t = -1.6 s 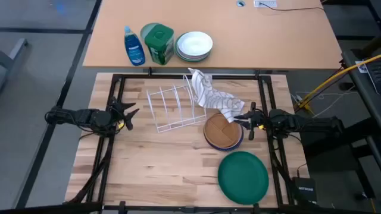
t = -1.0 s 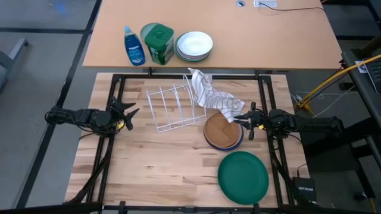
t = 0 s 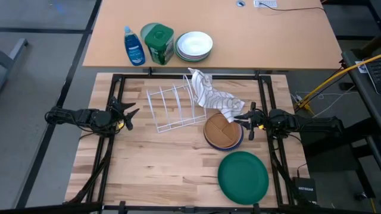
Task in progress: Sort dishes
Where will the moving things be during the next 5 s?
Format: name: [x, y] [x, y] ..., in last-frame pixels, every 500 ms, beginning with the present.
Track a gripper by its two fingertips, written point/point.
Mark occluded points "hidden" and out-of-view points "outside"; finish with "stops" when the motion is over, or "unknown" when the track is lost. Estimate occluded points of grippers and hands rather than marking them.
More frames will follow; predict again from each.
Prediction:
robot's right gripper: [234, 120]/[234, 118] [234, 120]/[234, 117] [235, 123]/[234, 121] [236, 129]/[235, 128] [229, 133]/[228, 131] [218, 134]/[217, 132] [217, 138]/[216, 132] [240, 145]/[241, 137] [247, 154]/[248, 146] [246, 157]/[248, 150] [249, 156]/[250, 154]

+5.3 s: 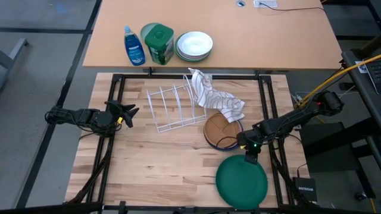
large green plate: [242, 182] [231, 184] [226, 183] [230, 178] [234, 173] [233, 175] [228, 174] [224, 172] [221, 169] [218, 167] [216, 165]
robot's left gripper: [135, 105]/[138, 108] [136, 104]/[139, 107] [137, 104]/[136, 109] [143, 107]/[141, 113] [170, 113]/[170, 122] [198, 131]/[196, 139] [204, 145]/[199, 152] [202, 153]/[196, 159] [197, 160]/[191, 165] [194, 167]/[188, 172] [196, 166]/[193, 168]
robot's right gripper: [248, 162]/[249, 162] [237, 168]/[237, 168] [219, 154]/[219, 154] [212, 138]/[212, 138] [223, 149]/[223, 149] [225, 155]/[225, 155] stops

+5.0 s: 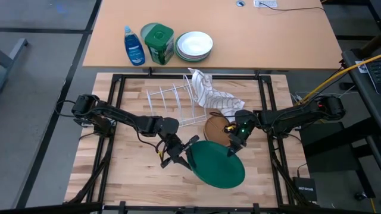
large green plate: [216, 165] [215, 159] [214, 156] [213, 156] [209, 153] [201, 150] [195, 129] [183, 100] [185, 89] [191, 86] [193, 90]
robot's left gripper: [196, 166]/[193, 168] [195, 167]/[195, 167] [191, 163]/[191, 163] [190, 163]/[190, 163] [187, 160]/[187, 160] [177, 156]/[177, 156] [172, 149]/[172, 149] [174, 108]/[174, 108] [185, 93]/[185, 93] [191, 85]/[191, 85] [196, 89]/[197, 89]
robot's right gripper: [227, 156]/[228, 156] [224, 153]/[224, 153] [227, 154]/[227, 154] [224, 153]/[225, 153] [223, 151]/[224, 150] [219, 147]/[220, 147] [222, 150]/[223, 150] [219, 140]/[219, 139] [218, 122]/[218, 121] stops

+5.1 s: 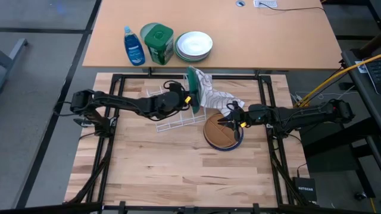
robot's left gripper: [197, 90]/[197, 90] [196, 90]/[199, 91] [196, 90]/[200, 94] [206, 118]/[207, 124] [209, 135]/[207, 140] [207, 138]/[205, 143] [209, 135]/[207, 139] [207, 133]/[205, 137] [204, 135]/[202, 139] [208, 134]/[206, 139] [209, 134]/[206, 139]
robot's right gripper: [218, 123]/[218, 121] [218, 123]/[218, 121] [220, 126]/[220, 124] [223, 134]/[222, 133] [222, 134]/[222, 132] [222, 134]/[222, 132] [222, 134]/[222, 132] [222, 134]/[222, 132] [222, 134]/[222, 132] [222, 132]/[223, 131] [215, 139]/[216, 137]

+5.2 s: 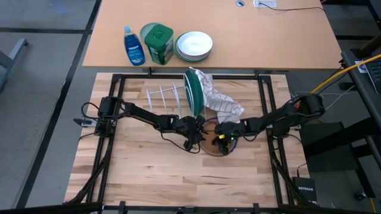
round wooden plate: [216, 138] [216, 142] [215, 142] [215, 142] [215, 142] [212, 143] [210, 144] stops
blue-rimmed plate: [218, 137] [217, 141] [217, 141] [216, 141] [215, 142] [212, 143] [211, 144] stops
robot's left gripper: [208, 135]/[206, 140] [207, 146]/[204, 151] [203, 148]/[200, 153] [203, 148]/[200, 152] [203, 149]/[200, 153] [200, 150]/[197, 154] [199, 156]/[198, 157] stops
robot's right gripper: [213, 145]/[213, 144] [212, 149]/[212, 148] [210, 149]/[210, 147] [218, 141]/[219, 139] [217, 142]/[218, 140] [213, 145]/[213, 143] [212, 146]/[212, 144] [211, 147]/[211, 145] [218, 160]/[217, 158] [219, 163]/[218, 161] [213, 163]/[212, 161]

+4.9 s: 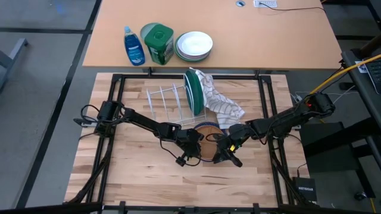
robot's right gripper: [214, 163]/[213, 161] [210, 157]/[210, 155] [212, 155]/[211, 151] [222, 157]/[218, 149] [223, 154]/[220, 149] [223, 155]/[222, 154] [222, 157]/[221, 156] [221, 157]/[221, 157] [218, 157]/[218, 157] [218, 157]/[217, 155] [214, 157]/[212, 153]

